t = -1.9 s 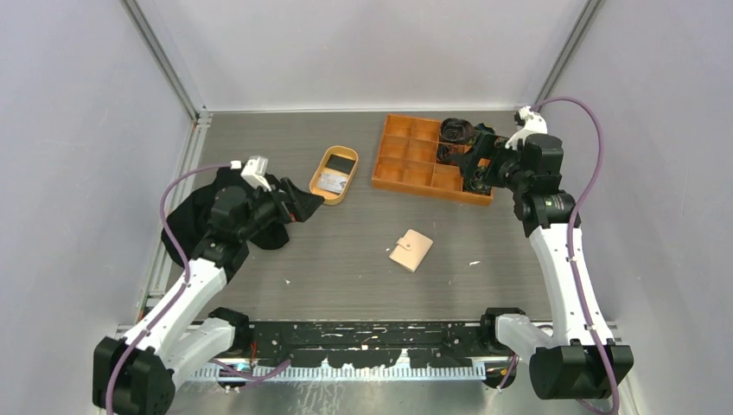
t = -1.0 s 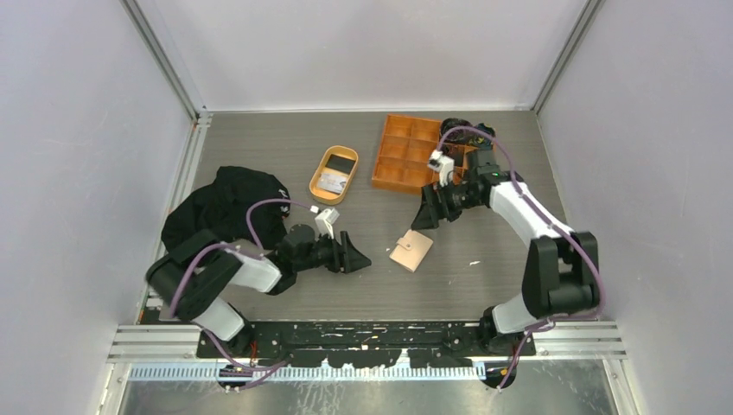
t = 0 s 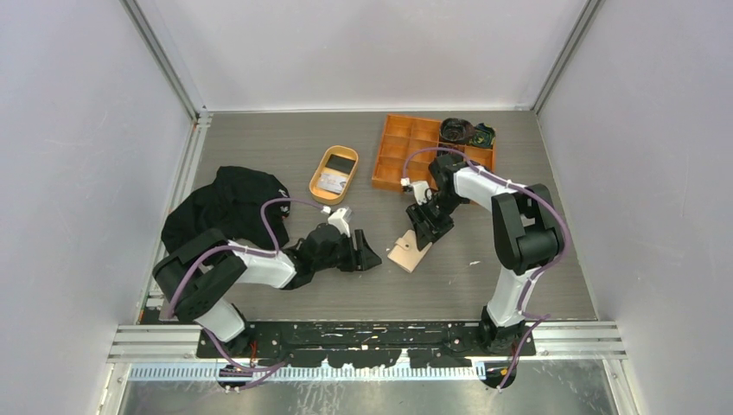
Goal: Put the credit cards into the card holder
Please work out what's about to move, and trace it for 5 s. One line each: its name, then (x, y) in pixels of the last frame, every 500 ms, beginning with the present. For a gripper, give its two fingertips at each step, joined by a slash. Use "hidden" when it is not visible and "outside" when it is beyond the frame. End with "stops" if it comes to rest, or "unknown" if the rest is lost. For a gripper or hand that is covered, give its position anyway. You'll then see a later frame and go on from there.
beige card holder: (409, 251) (403, 251) (404, 234) (405, 216) (408, 221) (412, 232) (416, 242) (416, 243) (416, 247) (416, 253) (417, 260)
robot's left gripper: (367, 260)/(381, 260) (376, 261)/(389, 260) (357, 259)/(377, 259) (369, 259)/(384, 256) (366, 251)/(381, 250) (363, 243)/(381, 248) (359, 259)/(377, 265) (360, 263)/(377, 267) (366, 263)/(382, 266) (369, 263)/(384, 264) (375, 268)/(390, 271)
robot's right gripper: (420, 249)/(431, 243) (417, 246)/(421, 245) (414, 229)/(414, 229) (415, 207)/(416, 207) (422, 227)/(425, 228) (439, 250)/(447, 222) (430, 252)/(420, 231) (423, 243)/(411, 227) (419, 239)/(413, 232) (423, 256)/(422, 254) (421, 265)/(417, 247)

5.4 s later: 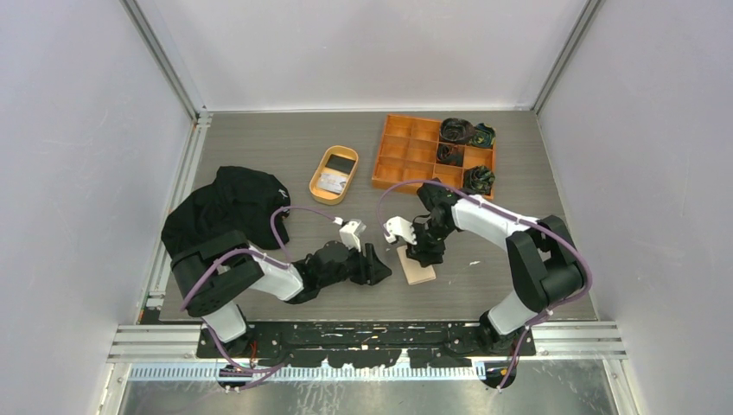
robot's left gripper: (379, 267)/(391, 270) (395, 266)/(399, 267) (394, 266)/(399, 268) (363, 249)/(385, 262) (367, 268)/(389, 288) (377, 273)/(400, 295) (381, 268)/(407, 288) (383, 270)/(410, 286) (386, 267)/(416, 277) (387, 270)/(407, 278) (376, 270)/(383, 272)
robot's right gripper: (422, 266)/(419, 251) (419, 264)/(419, 264) (411, 267)/(411, 267) stops

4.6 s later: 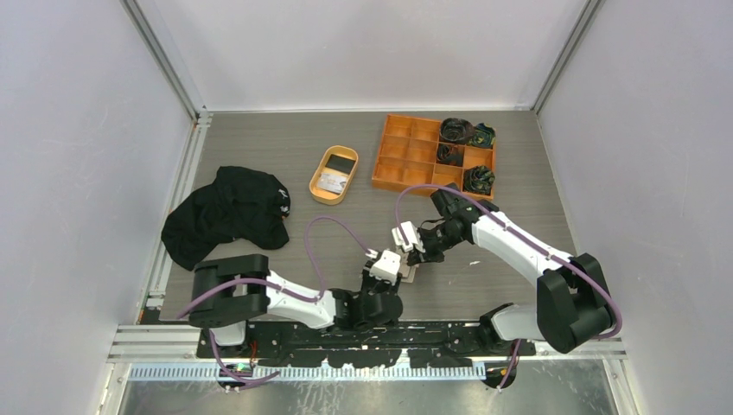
robot's left gripper: (382, 272)/(395, 277) (374, 270)/(389, 279) (377, 268)/(400, 294) (382, 272)/(402, 299) (385, 263)/(410, 288) (376, 276)/(391, 307) (402, 268)/(420, 296) (406, 269)/(411, 274) (398, 271)/(400, 273) (388, 264)/(389, 264) (380, 272)/(381, 272)
robot's right gripper: (408, 263)/(407, 262) (410, 265)/(409, 265) (410, 268)/(410, 267) (412, 268)/(412, 268) (416, 266)/(416, 266) (417, 265)/(417, 265) (415, 266)/(415, 265) (415, 266)/(415, 265) (418, 268)/(417, 267) (422, 270)/(420, 267) (433, 272)/(427, 250)

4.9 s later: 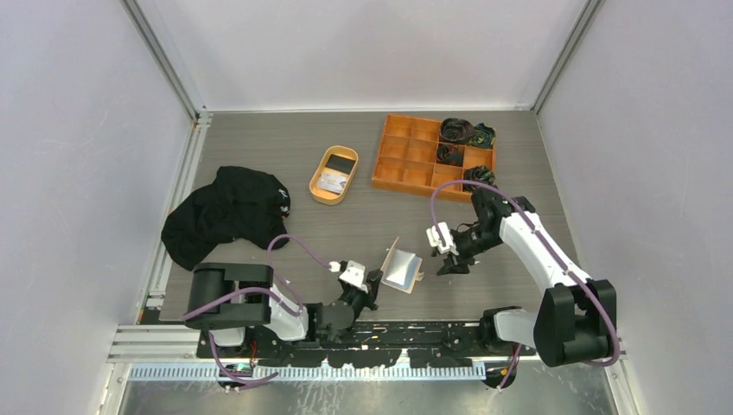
beige card holder: (401, 267) (395, 269) (394, 269) (393, 269) (393, 269) (392, 269) (391, 269) (389, 270) stops
robot's left gripper: (382, 269)/(382, 270) (373, 277)/(373, 277) (368, 282)/(369, 282) (362, 286)/(367, 286) (364, 277)/(375, 281) (375, 273)/(382, 276) (375, 277)/(382, 279) (378, 278)/(384, 281) (376, 277)/(389, 282) (367, 274)/(388, 281) (364, 272)/(384, 279)
robot's right gripper: (436, 274)/(431, 256) (404, 252)/(406, 239) (394, 260)/(395, 258) (383, 262)/(384, 260) (382, 263)/(384, 260) (392, 256)/(394, 252) (406, 250)/(412, 244) (403, 258)/(408, 254) (390, 261)/(395, 258) (379, 259)/(384, 259) (375, 258)/(380, 259)

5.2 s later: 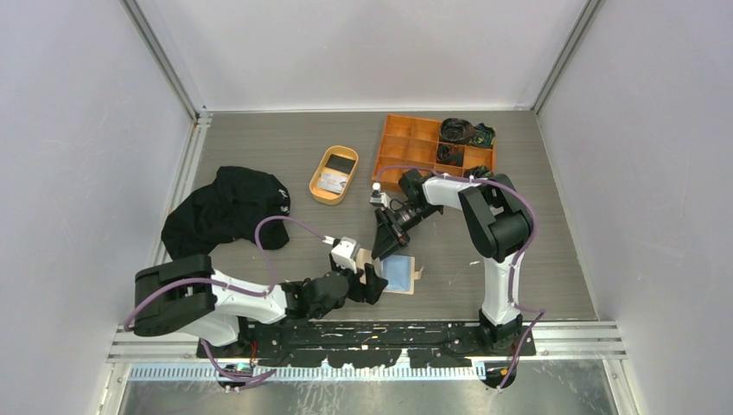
robot's left gripper: (365, 271)/(387, 279) (363, 270)/(377, 274) (361, 270)/(363, 270) (355, 274)/(360, 275) (352, 273)/(364, 276) (328, 262)/(348, 269) (314, 253)/(336, 263) (306, 229)/(333, 234) (310, 200)/(332, 197) (334, 172)/(339, 171) (341, 184)/(351, 184)
robot's right gripper: (372, 258)/(376, 260) (368, 260)/(372, 263) (376, 260)/(380, 259) (397, 275)/(395, 264) (406, 262)/(405, 251) (408, 262)/(407, 251) (409, 262)/(407, 251) (408, 240)/(410, 222) stops

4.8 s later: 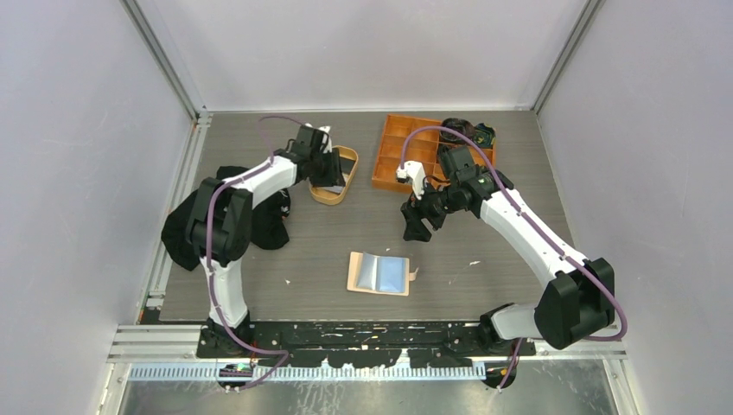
oval orange tray: (333, 174) (333, 174) (328, 203) (332, 232) (332, 235) (330, 237) (328, 238) (328, 238) (328, 238) (333, 237) (340, 234)
black credit card: (340, 164) hidden hidden hidden (341, 225) (340, 226) (339, 228) (339, 228) (339, 228) (345, 227) (352, 226)
silver credit card: (332, 182) (332, 182) (326, 210) hidden hidden hidden (323, 244) (323, 244) (323, 244) (328, 243) (334, 241)
robot's left gripper: (336, 185)/(346, 184) (345, 187)/(351, 188) (340, 211)/(341, 211) (329, 252)/(334, 255) (327, 245)/(346, 243) (327, 223)/(343, 212) (320, 229)/(336, 219) (324, 226)/(339, 215) (327, 223)/(340, 212) (332, 223)/(342, 212) (341, 223)/(348, 213)

